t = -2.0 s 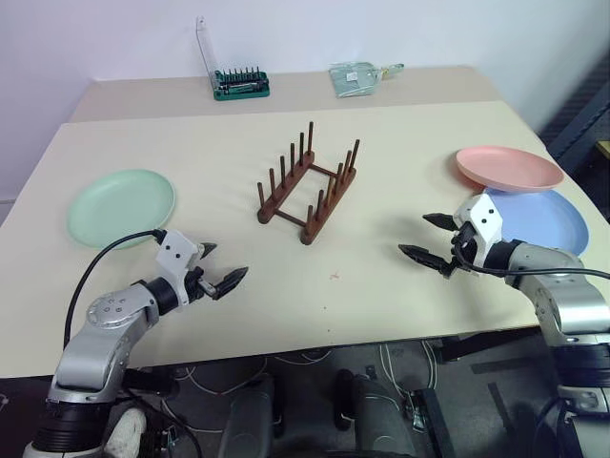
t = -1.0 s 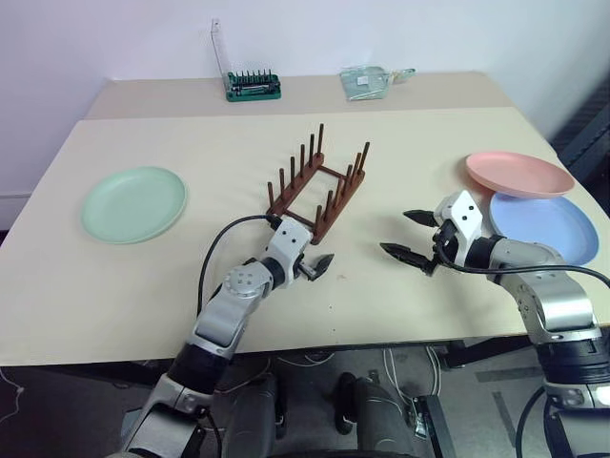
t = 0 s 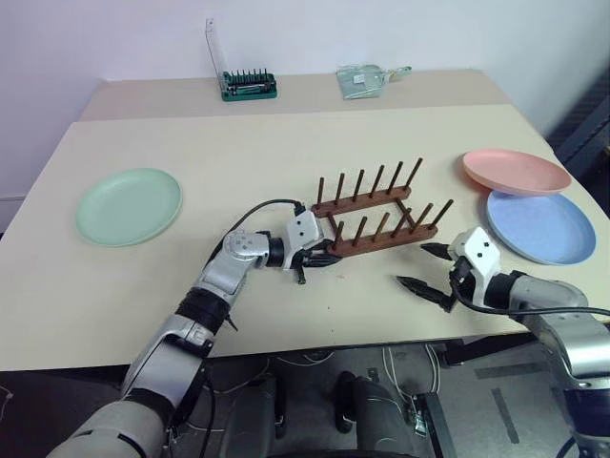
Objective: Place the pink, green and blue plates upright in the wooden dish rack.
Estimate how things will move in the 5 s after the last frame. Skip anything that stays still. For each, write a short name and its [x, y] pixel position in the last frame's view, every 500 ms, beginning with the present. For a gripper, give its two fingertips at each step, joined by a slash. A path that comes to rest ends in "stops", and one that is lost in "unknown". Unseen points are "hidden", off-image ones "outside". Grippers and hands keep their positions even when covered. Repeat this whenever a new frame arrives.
wooden dish rack: [376, 215] [373, 216] [378, 216] [359, 189] [352, 184] [361, 183] [355, 182] [355, 182] [356, 182] [362, 183] [362, 183]
pink plate: [516, 173] [509, 170] [515, 173] [502, 170] [497, 166] [507, 169] [501, 163] [546, 132] [472, 65] [412, 90] [412, 105]
green plate: [129, 207] [122, 211] [131, 207] [123, 212] [114, 217] [124, 212] [117, 216] [117, 216] [119, 215] [126, 211] [126, 211]
blue plate: [540, 225] [534, 222] [539, 225] [527, 220] [522, 216] [533, 221] [526, 217] [527, 215] [529, 215] [536, 219] [536, 219]
left gripper: [335, 242]/[343, 258] [308, 241]/[317, 265] [347, 260]/[352, 272] [329, 224]/[337, 234] [309, 223]/[317, 233] [351, 256]/[355, 266] [346, 255]/[350, 265] [347, 253]/[351, 263] [343, 251]/[347, 261] [335, 247]/[339, 257] [335, 247]/[339, 257]
right gripper: [396, 277]/[419, 245] [417, 269]/[426, 256] [418, 256]/[422, 251] [402, 218]/[407, 213] [403, 215]/[409, 210] [496, 191]/[507, 174] [512, 188]/[516, 179] [519, 184]/[522, 177] [444, 114]/[449, 108] [421, 99]/[427, 94] [423, 102]/[429, 99]

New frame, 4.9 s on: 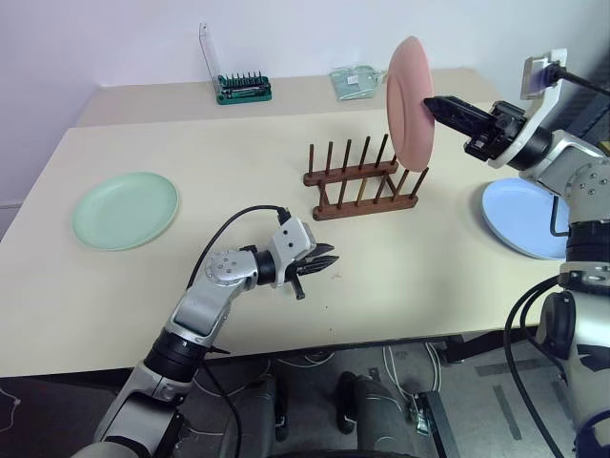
pink plate: [411, 104] [418, 110] [403, 112] [413, 112] [407, 111] [413, 105] [416, 115] [418, 136] [407, 139] [419, 142] [419, 142]
green plate: [126, 211] [126, 211] [126, 211] [126, 211] [126, 211] [126, 211] [125, 211] [125, 211] [116, 215] [126, 210] [142, 195]
left gripper: [335, 247]/[339, 257] [335, 247]/[338, 258] [335, 247]/[338, 258] [335, 248]/[339, 258] [335, 250]/[339, 260] [336, 251]/[341, 261] [336, 251]/[340, 261] [335, 250]/[340, 260] [250, 190]/[281, 200] [70, 203]/[93, 211] [124, 217]/[128, 227]
right gripper: [423, 100]/[429, 97] [422, 111]/[428, 108] [416, 112]/[421, 108] [421, 111]/[427, 108] [422, 106]/[428, 103] [433, 90]/[438, 87] [438, 95]/[443, 92] [455, 93]/[458, 87] [420, 119]/[451, 76] [315, 216]/[328, 161] [315, 222]/[326, 169]

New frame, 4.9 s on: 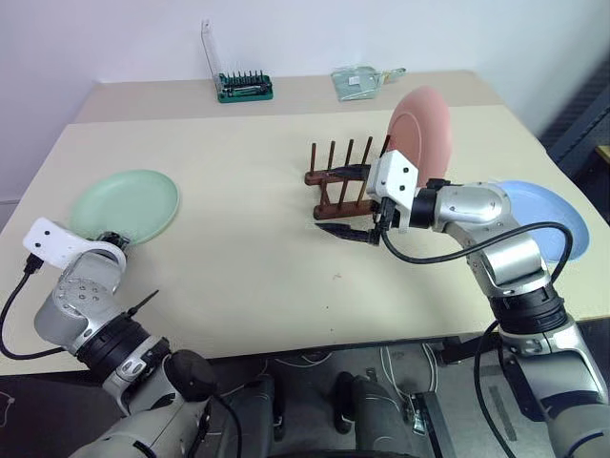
green plate: [125, 208] [211, 143] [284, 120] [302, 115] [351, 63] [374, 80] [375, 120] [376, 138] [379, 141] stops
blue plate: [536, 220] [533, 219] [532, 219] [529, 217] [534, 218] [534, 217] [534, 216] [534, 217] [538, 219] [544, 217] [556, 108]
left gripper: [114, 232]/[118, 242] [160, 157]/[167, 166] [224, 125]/[230, 133] [158, 74]/[167, 81] [205, 150]/[226, 156] [278, 196]/[298, 210] [303, 204]/[321, 221] [305, 204]/[324, 221] [317, 209]/[334, 229] [327, 216]/[343, 237] [321, 217]/[337, 238]
right gripper: [315, 224]/[325, 172] [315, 212]/[329, 158] [313, 162]/[312, 146] [315, 154]/[312, 147] [351, 79]/[354, 76] [369, 86]/[374, 83] [365, 113]/[374, 110] [369, 120]/[391, 101] [431, 177]/[457, 151] [495, 229]/[511, 211] [521, 124]/[528, 114]

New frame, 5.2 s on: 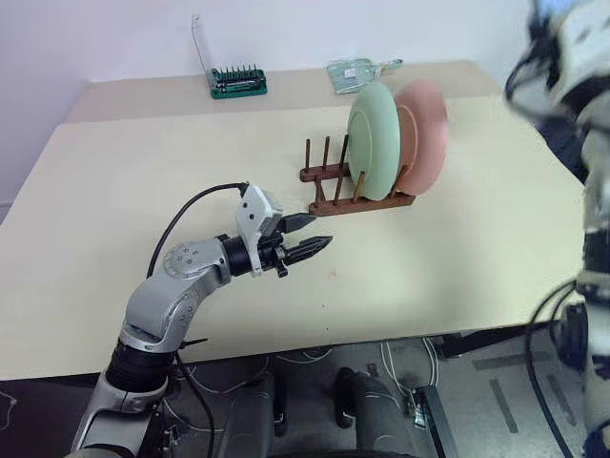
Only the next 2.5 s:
blue plate: [562, 2] [297, 59] [334, 106] [334, 149] stops
left gripper: [316, 217]/[333, 237] [269, 205]/[286, 221] [271, 208]/[289, 224] [275, 208]/[292, 224] [272, 211]/[289, 226] [243, 219]/[261, 231]
right gripper: [538, 27]/[543, 17] [296, 35]/[303, 33] [331, 76]/[337, 73] [334, 78]/[347, 68] [392, 112]/[417, 85] [457, 219]/[481, 198]

